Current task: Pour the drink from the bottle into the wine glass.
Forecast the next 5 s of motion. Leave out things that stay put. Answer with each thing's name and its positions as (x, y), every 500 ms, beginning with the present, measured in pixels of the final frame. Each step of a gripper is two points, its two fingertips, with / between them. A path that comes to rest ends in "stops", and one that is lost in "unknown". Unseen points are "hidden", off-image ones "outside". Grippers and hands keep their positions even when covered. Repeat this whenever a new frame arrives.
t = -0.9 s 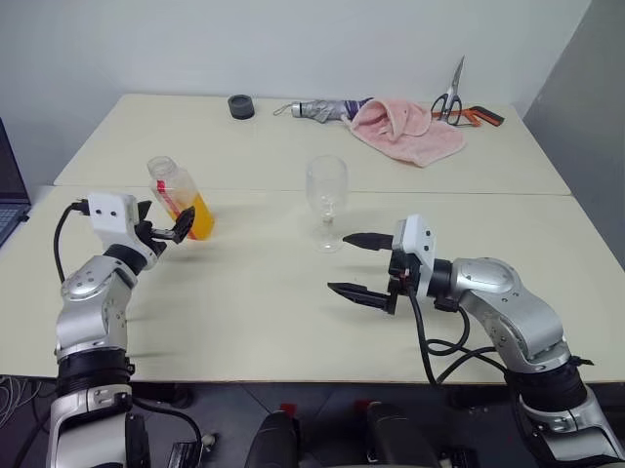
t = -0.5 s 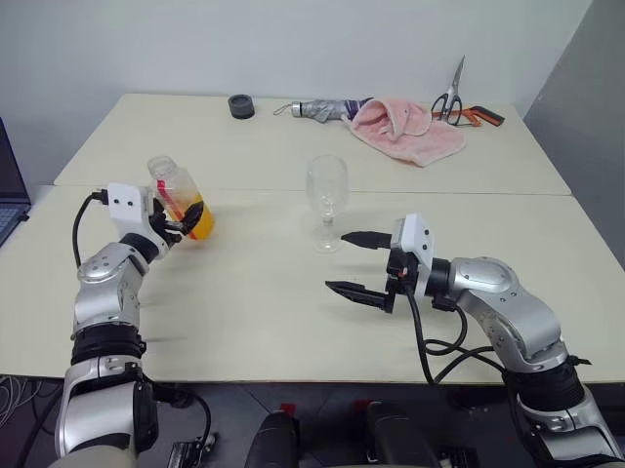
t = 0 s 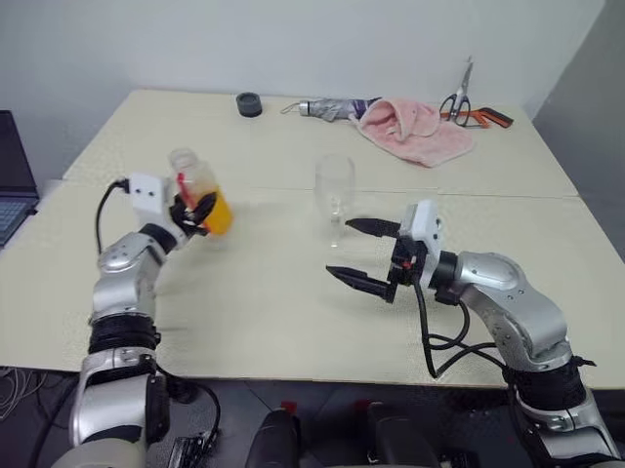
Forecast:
clear bottle of orange drink: (201, 193) (268, 157) (275, 145) (283, 133) (289, 123) (288, 119) (287, 116) stops
left gripper: (181, 190)/(216, 192) (251, 151)/(282, 164) (264, 146)/(287, 143) (276, 141)/(292, 123) (286, 137)/(296, 106) (282, 133)/(294, 101) (278, 129)/(291, 97) (278, 125)/(292, 92) (278, 126)/(292, 92) (277, 120)/(291, 87) (285, 123)/(289, 90)
right gripper: (345, 222)/(325, 267) (357, 185)/(329, 225) (374, 186)/(344, 225) (390, 186)/(360, 224) (409, 183)/(377, 219) (406, 189)/(376, 226) (403, 195)/(375, 234) (402, 197)/(373, 234) (397, 195)/(367, 232) (393, 197)/(364, 235) (387, 202)/(359, 241)

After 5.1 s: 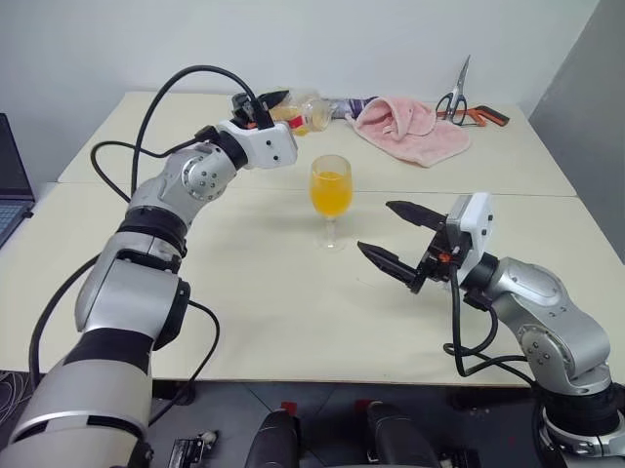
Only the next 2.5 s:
clear bottle of orange drink: (289, 112) (256, 140) (215, 174) (182, 202) stops
left gripper: (287, 124)/(289, 91) (251, 149)/(263, 128) (204, 178)/(231, 172) (163, 205)/(204, 210) (153, 223)/(199, 227) (153, 245)/(202, 248)
right gripper: (386, 203)/(357, 242) (363, 208)/(338, 250) (338, 213)/(317, 258) (323, 217)/(304, 264) (356, 221)/(332, 261) (419, 229)/(384, 250)

